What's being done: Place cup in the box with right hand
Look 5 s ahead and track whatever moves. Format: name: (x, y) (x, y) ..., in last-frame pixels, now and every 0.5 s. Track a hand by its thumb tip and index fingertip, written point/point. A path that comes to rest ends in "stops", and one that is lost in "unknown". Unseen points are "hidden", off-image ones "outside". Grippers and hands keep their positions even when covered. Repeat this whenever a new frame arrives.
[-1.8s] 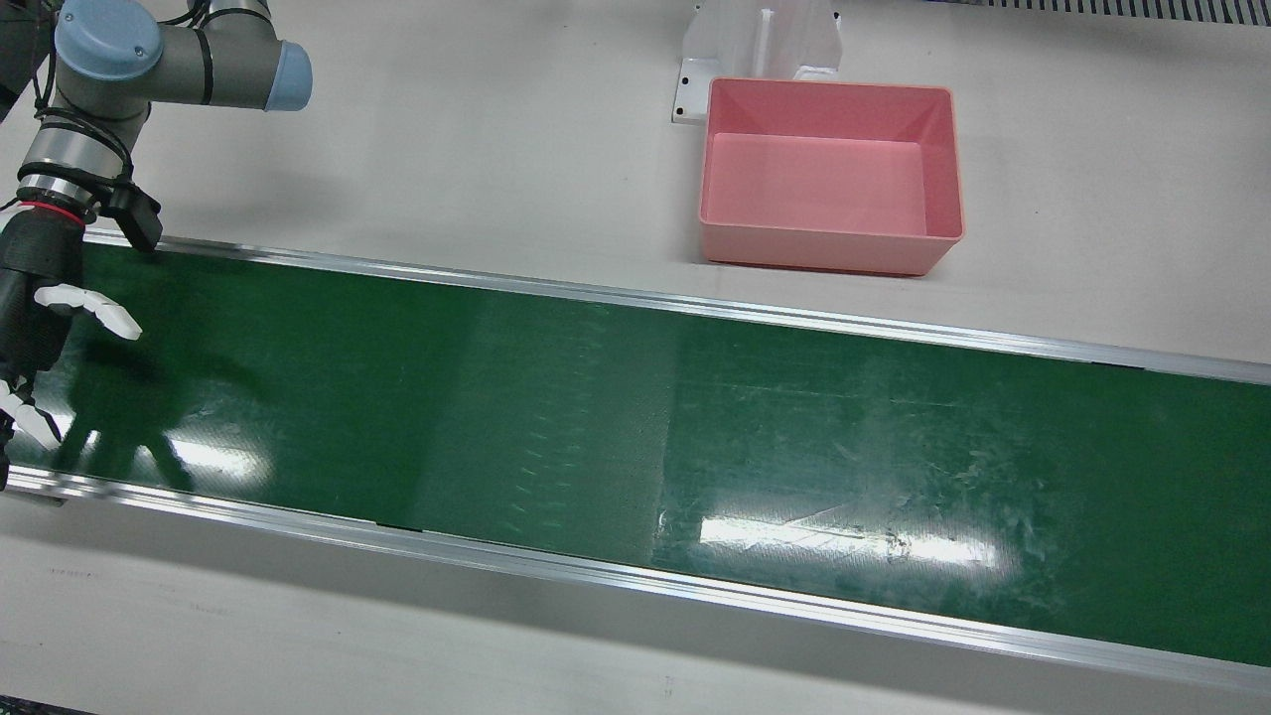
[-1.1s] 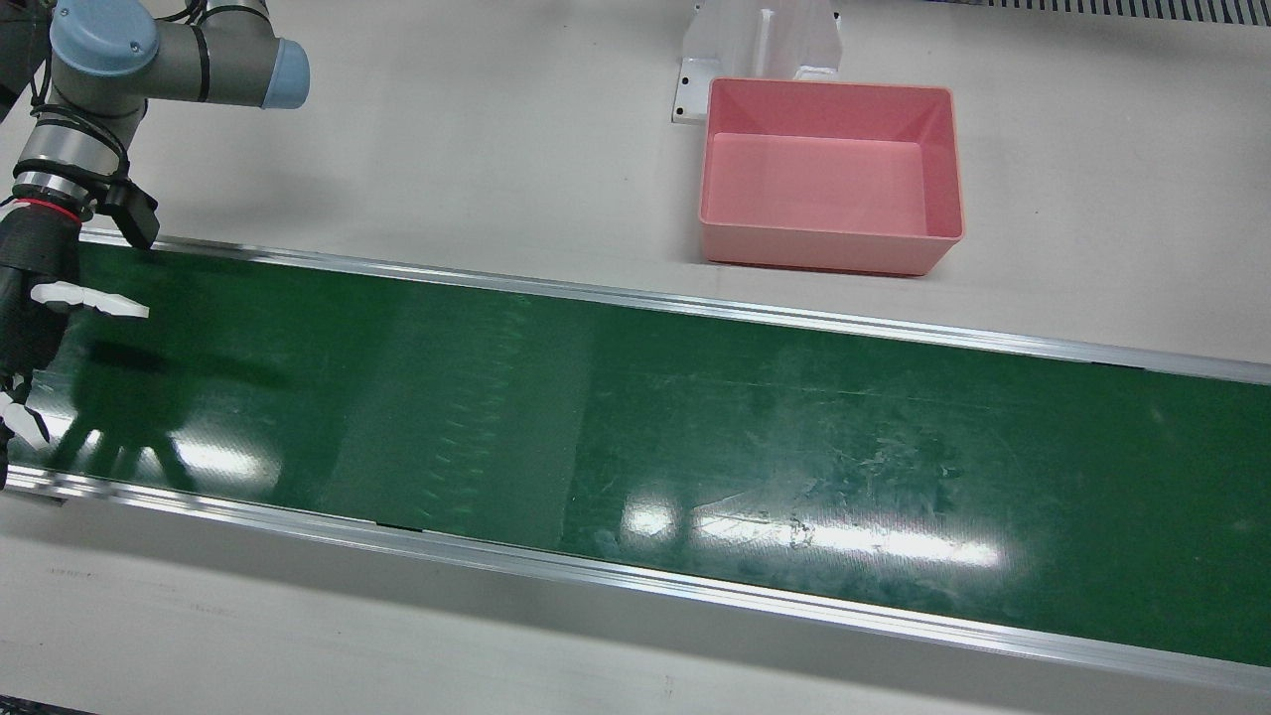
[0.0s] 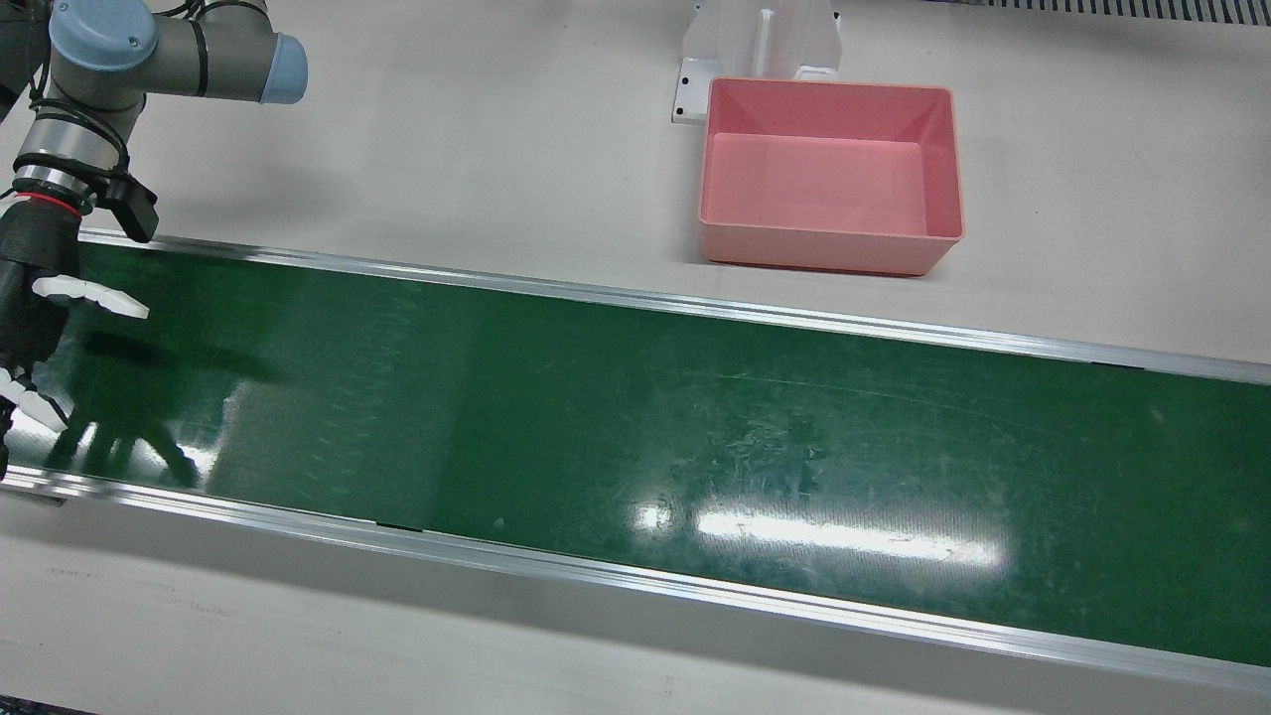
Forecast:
light blue plastic cup: hidden hidden (1261, 537) (1188, 526) (1116, 514) (1043, 503) (970, 491) (897, 480) (822, 469) (748, 458) (674, 447)
five-fingered robot hand: (147, 314)/(64, 429) (146, 318)/(67, 429) (145, 320)/(69, 429) (146, 301)/(69, 427) (147, 282)/(68, 426) (147, 284)/(70, 426) (147, 296)/(74, 426) (147, 308)/(77, 427) (143, 318)/(79, 426) (139, 324)/(79, 425) (138, 305)/(74, 428)

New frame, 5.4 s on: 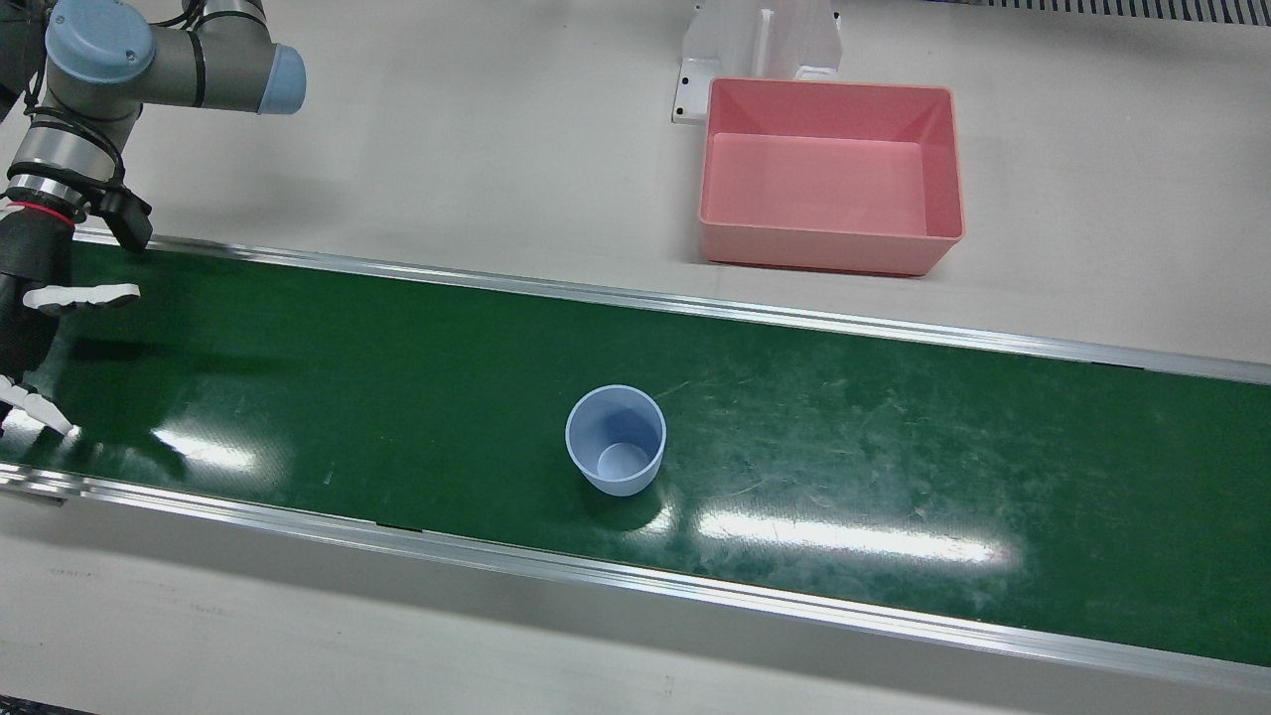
light blue plastic cup: (616, 439) (554, 431) (493, 422) (434, 415) (376, 407) (319, 400) (264, 391) (211, 385) (159, 378) (110, 369) (70, 356)
five-fingered robot hand: (137, 290)/(70, 431) (136, 295)/(70, 437) (135, 300)/(70, 443) (135, 301)/(67, 446) (135, 301)/(63, 449) (136, 300)/(61, 450) (140, 300)/(68, 448) (143, 300)/(74, 444) (144, 307)/(78, 443) (134, 310)/(70, 437) (104, 306)/(42, 419)

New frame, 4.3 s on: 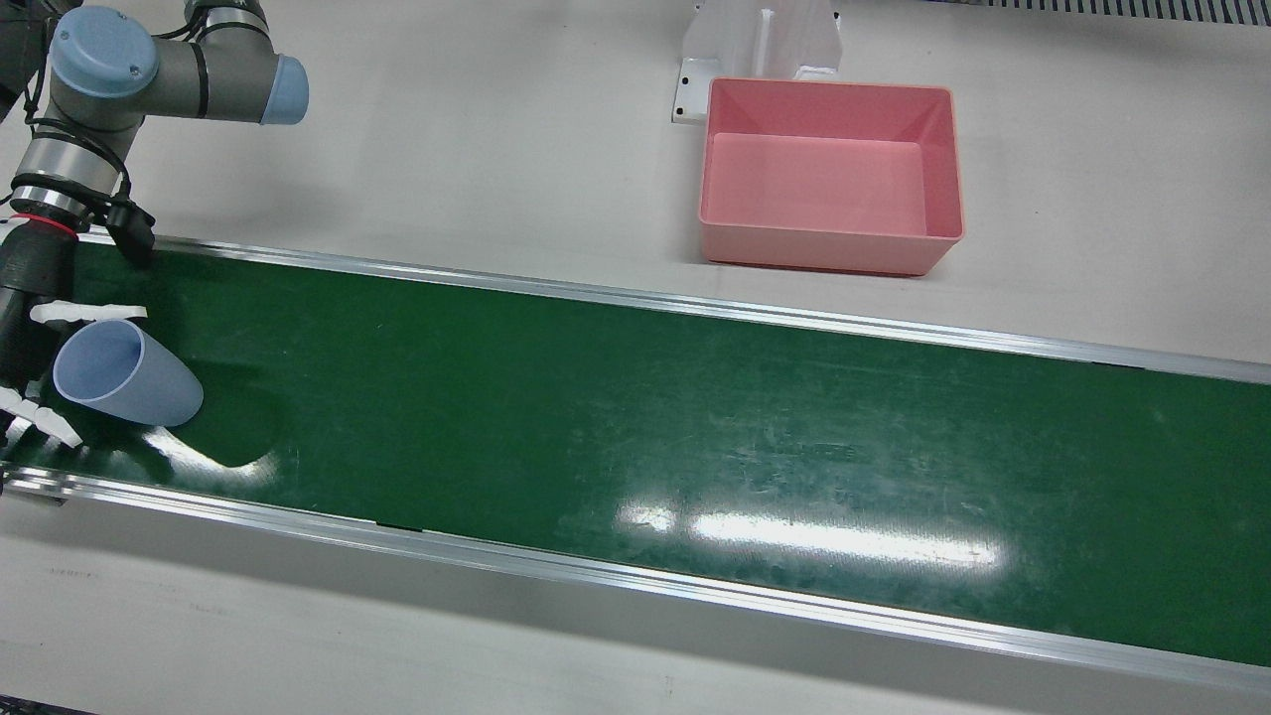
light blue plastic cup: (125, 373) (84, 361) (44, 349) (15, 322) (123, 188) (445, 51) (563, 66) (682, 81) (771, 96) (796, 110) (822, 123)
five-fingered robot hand: (145, 312)/(79, 443) (115, 308)/(52, 426) (84, 304)/(24, 408) (67, 282)/(6, 381) (178, 127)/(114, 259) (445, 2)/(480, 88) (567, 12)/(594, 112) (690, 23)/(709, 137) (771, 31)/(788, 153) (768, 35)/(792, 154) (765, 39)/(796, 155)

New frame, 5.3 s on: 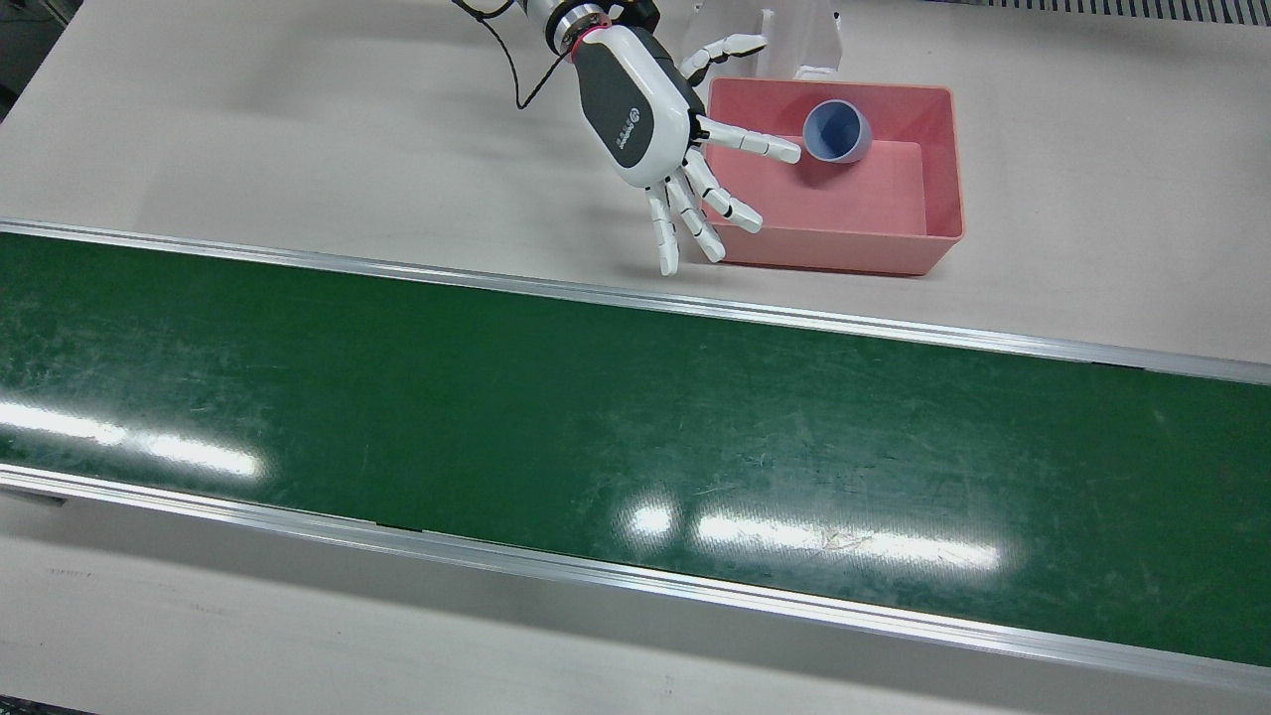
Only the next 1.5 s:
light blue plastic cup: (836, 131) (862, 157) (888, 182) (912, 205)
five-fingered robot hand: (763, 42)/(798, 155) (547, 73)/(564, 206) (331, 104)/(329, 257) (141, 131)/(123, 302)

